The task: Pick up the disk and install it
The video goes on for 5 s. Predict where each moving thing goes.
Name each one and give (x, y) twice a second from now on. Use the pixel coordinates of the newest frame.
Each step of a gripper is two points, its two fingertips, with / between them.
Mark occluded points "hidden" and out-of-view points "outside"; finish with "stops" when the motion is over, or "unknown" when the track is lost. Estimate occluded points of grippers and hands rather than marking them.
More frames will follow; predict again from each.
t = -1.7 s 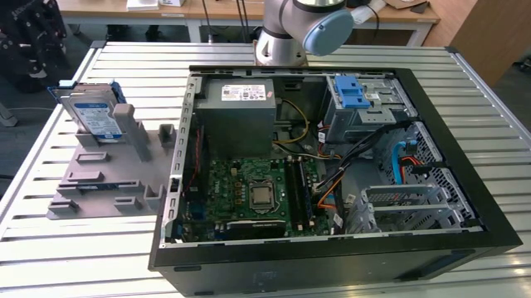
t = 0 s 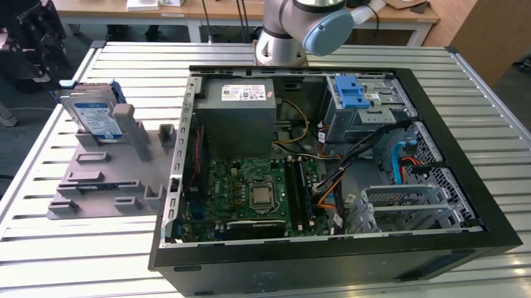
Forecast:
black robot gripper: (50, 88)/(55, 74) (53, 90)/(58, 77) (56, 93)/(61, 80) (59, 96)/(64, 83) (60, 98)/(65, 84) (62, 99)/(67, 86) (63, 100)/(68, 87) (65, 101)/(69, 88) (66, 102)/(71, 89) stops

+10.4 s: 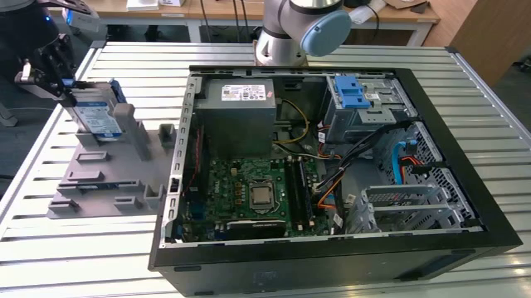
hard disk in blue caddy: (95, 110) (95, 109) (95, 109) (94, 108) (94, 107) (93, 106) (93, 105) (92, 103) (92, 102) stops
black robot gripper: (71, 105)/(73, 96) (70, 104)/(72, 95) (69, 104)/(72, 95) (68, 103)/(71, 94) (68, 102)/(70, 93) (67, 101)/(69, 92) (66, 100)/(68, 91) (65, 98)/(67, 89) (63, 97)/(66, 88) stops

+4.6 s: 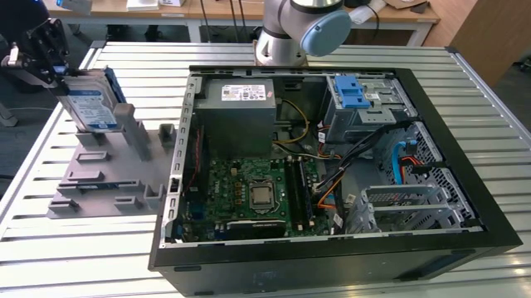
hard disk in blue caddy: (90, 99) (90, 98) (89, 97) (89, 96) (88, 95) (87, 94) (87, 93) stops
black robot gripper: (62, 94)/(65, 85) (61, 93)/(64, 84) (60, 92)/(62, 83) (59, 90)/(61, 81) (58, 89)/(61, 80) (57, 88)/(60, 79) (57, 87)/(59, 78) (56, 86)/(59, 77) stops

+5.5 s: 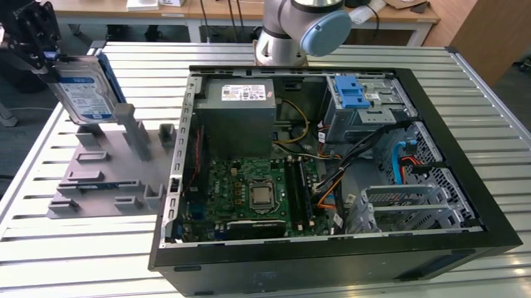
hard disk in blue caddy: (85, 89) (83, 87) (83, 85) (82, 84) (82, 82) (81, 81) (80, 80) (80, 79) (79, 77) stops
black robot gripper: (52, 82)/(56, 72) (51, 80)/(54, 70) (50, 78)/(53, 68) (48, 76)/(51, 66) (47, 75)/(50, 65) (46, 73)/(50, 63) (45, 72)/(48, 62) (44, 70)/(47, 60) (43, 68)/(46, 58) stops

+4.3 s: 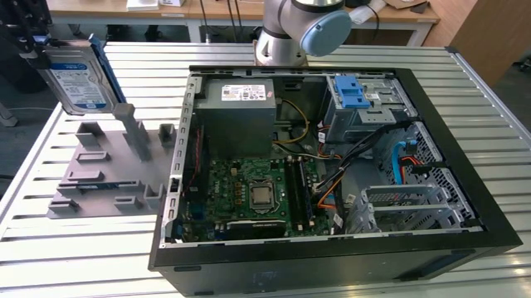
hard disk in blue caddy: (78, 76) (77, 75) (76, 73) (76, 72) (76, 70) (75, 69) (74, 68) (74, 67) (73, 65) (72, 63) (71, 62)
black robot gripper: (42, 67)/(46, 57) (41, 66)/(45, 56) (40, 64)/(43, 54) (39, 63)/(42, 53) (38, 61)/(41, 51) (37, 60)/(41, 50) (36, 59)/(40, 49) (35, 57)/(39, 47) (34, 55)/(37, 46) (32, 53)/(36, 43) (31, 51)/(34, 41)

